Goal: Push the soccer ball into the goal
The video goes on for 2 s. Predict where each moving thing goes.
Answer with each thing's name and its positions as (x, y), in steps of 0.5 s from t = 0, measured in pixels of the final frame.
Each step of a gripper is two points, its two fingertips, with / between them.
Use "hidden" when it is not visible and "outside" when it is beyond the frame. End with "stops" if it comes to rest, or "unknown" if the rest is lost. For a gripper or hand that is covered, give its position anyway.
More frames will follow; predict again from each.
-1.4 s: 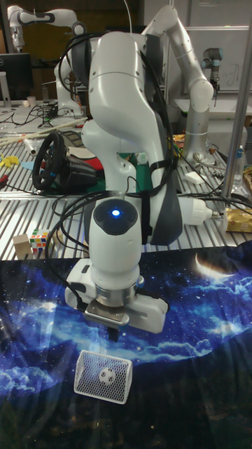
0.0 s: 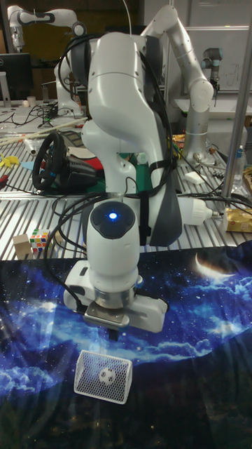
robot gripper: (111, 339)/(115, 340) (112, 340)/(116, 340) (114, 337)/(118, 338) (128, 324)/(132, 325) (139, 307)/(143, 308)

